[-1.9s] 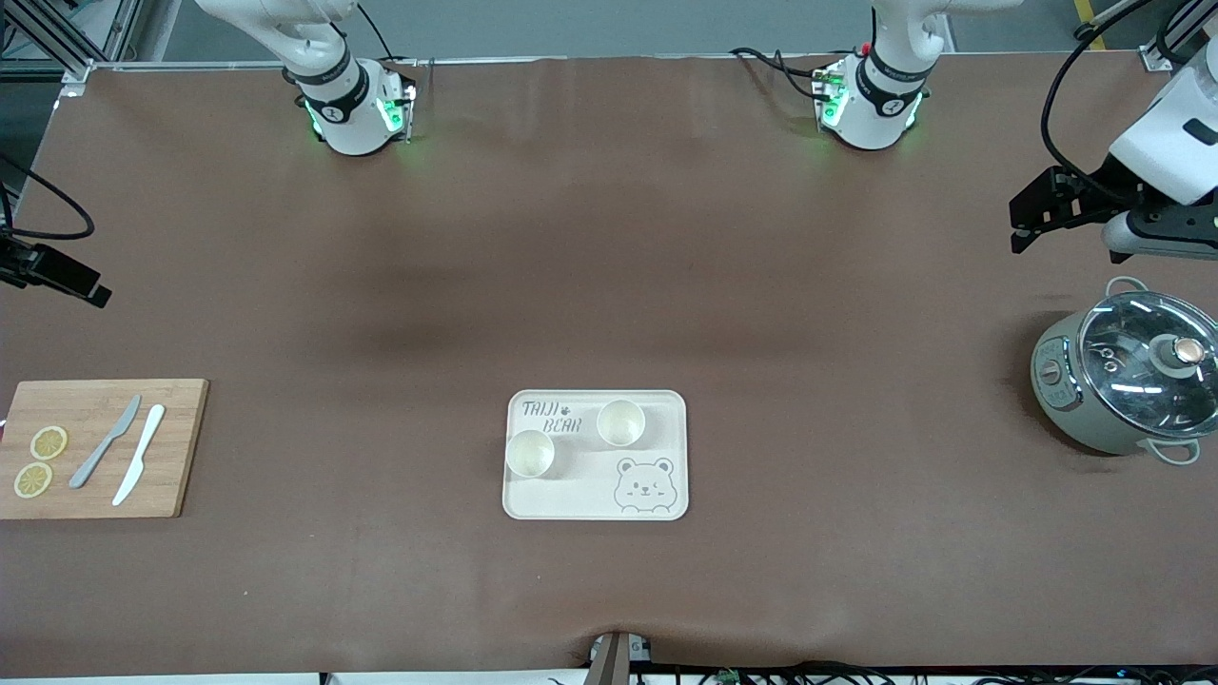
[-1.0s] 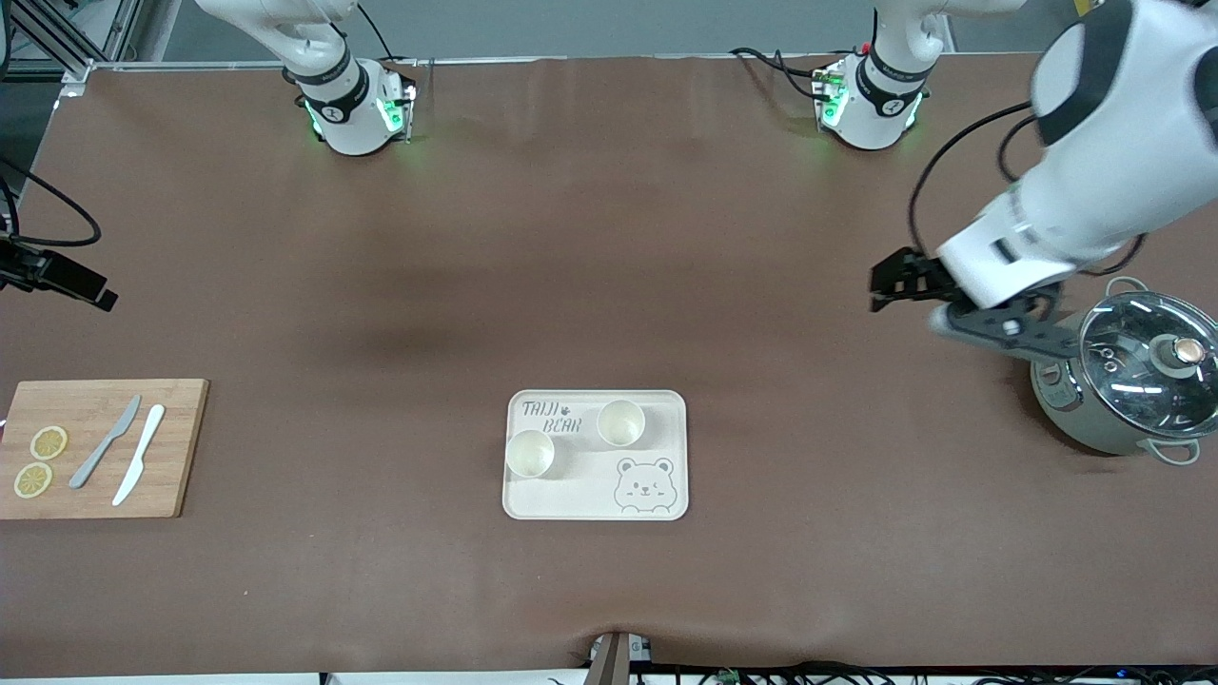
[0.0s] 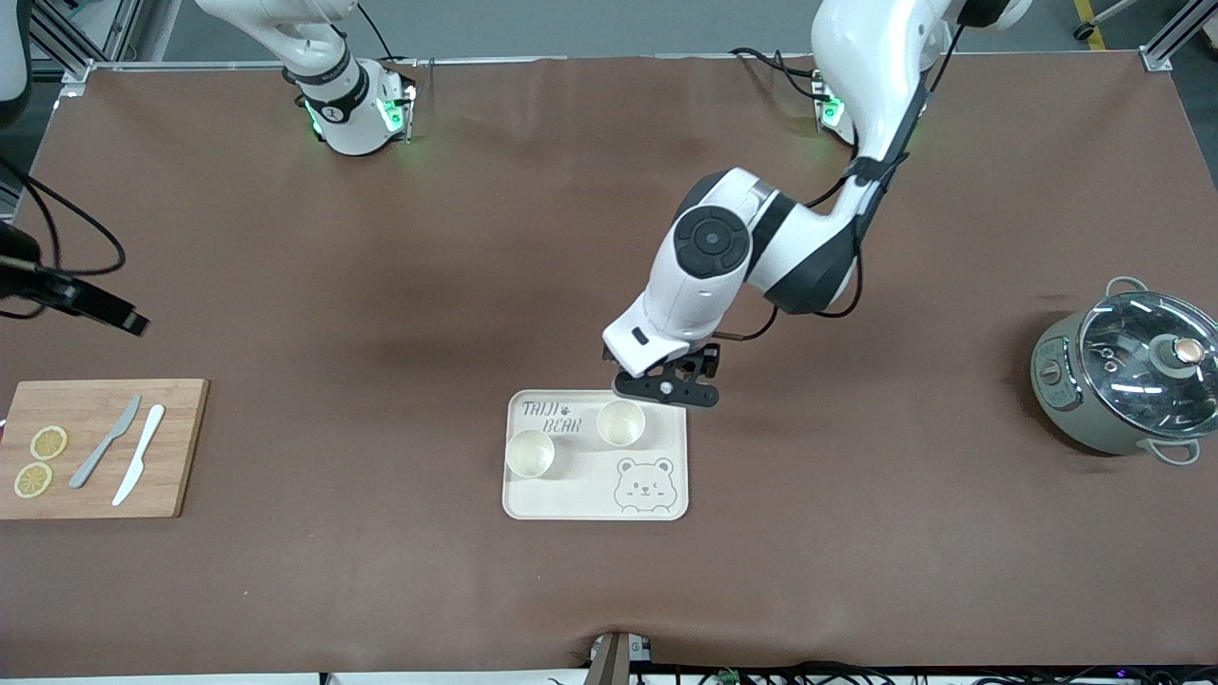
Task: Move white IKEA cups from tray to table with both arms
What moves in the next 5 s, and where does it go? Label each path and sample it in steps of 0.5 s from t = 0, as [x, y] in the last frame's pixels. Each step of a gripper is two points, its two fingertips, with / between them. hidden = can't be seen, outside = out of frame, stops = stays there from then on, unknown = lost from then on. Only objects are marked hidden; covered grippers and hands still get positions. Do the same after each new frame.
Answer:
white cup: [620, 422] [620, 422] [620, 422] [620, 422] [620, 422] [640, 418] [661, 413] [683, 408] [814, 381] [890, 351] [902, 345]
robot's left gripper: [623, 366]/[682, 375] [613, 405]/[668, 414] [625, 426]/[679, 436] [625, 431]/[677, 440] [619, 428]/[670, 438] [619, 428]/[658, 433] [639, 432]/[641, 433] [692, 421]/[694, 421] [837, 392]/[839, 392] [910, 362]/[912, 363] [912, 350]/[914, 351]
robot's right gripper: [81, 308]/[142, 328] [265, 400]/[308, 434] [403, 444]/[446, 479] [441, 436]/[486, 467] [470, 422]/[516, 450] [484, 424]/[530, 449] [488, 428]/[533, 452] [489, 435]/[534, 458] [495, 442]/[524, 458] [509, 450]/[513, 453] [510, 452]/[512, 453]

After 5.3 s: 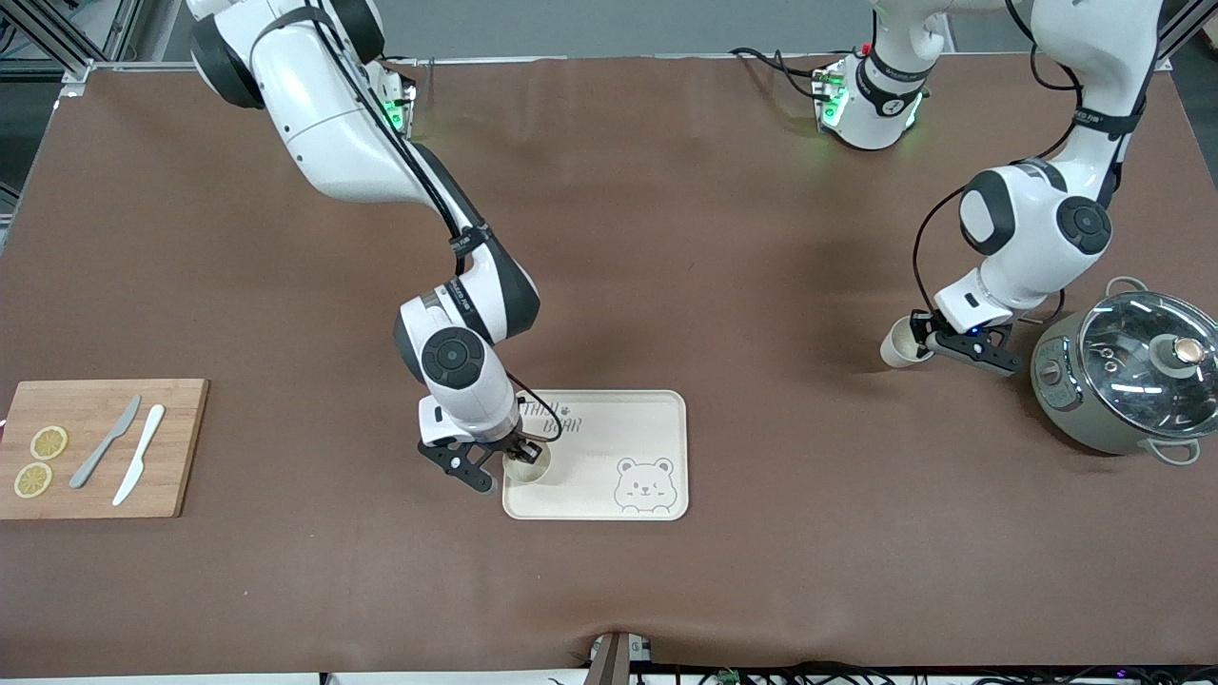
white cup: [527, 459] [474, 440] [399, 415] [261, 376] [236, 382] [245, 398] [274, 416] [304, 427] [330, 436] [340, 442] [339, 443]
robot's left gripper: [920, 354]/[922, 355] [915, 362]/[917, 362] [900, 361]/[928, 371] [898, 358]/[946, 375] [917, 354]/[966, 372] [952, 366]/[1009, 375] [935, 331]/[1000, 338] [951, 263]/[1027, 274] [965, 222]/[1043, 234] [956, 222]/[1034, 234] [969, 225]/[1049, 238]
robot's right gripper: [514, 452]/[516, 453] [515, 444]/[517, 445] [384, 405]/[387, 406] [215, 358]/[218, 358] [218, 387]/[221, 387] [222, 396]/[224, 396] [255, 414]/[257, 414] [292, 433]/[294, 433] [320, 440]/[322, 440] [322, 441]/[332, 443] [288, 428]/[334, 433]

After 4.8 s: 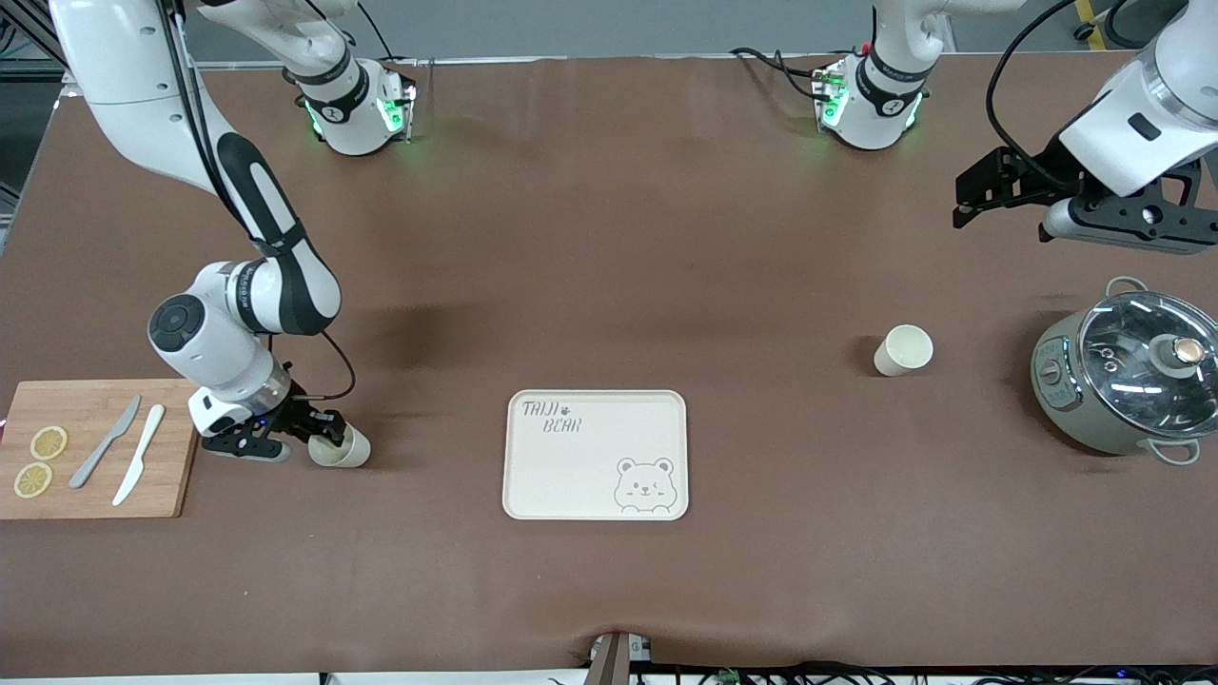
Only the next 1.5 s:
robot's left gripper: [958, 222]/[1036, 235] [977, 230]/[1058, 244] [987, 234]/[1069, 249] [995, 241]/[1080, 255]
robot's right gripper: [310, 439]/[339, 442] [229, 406]/[280, 413] [87, 334]/[150, 342] [23, 297]/[97, 307]

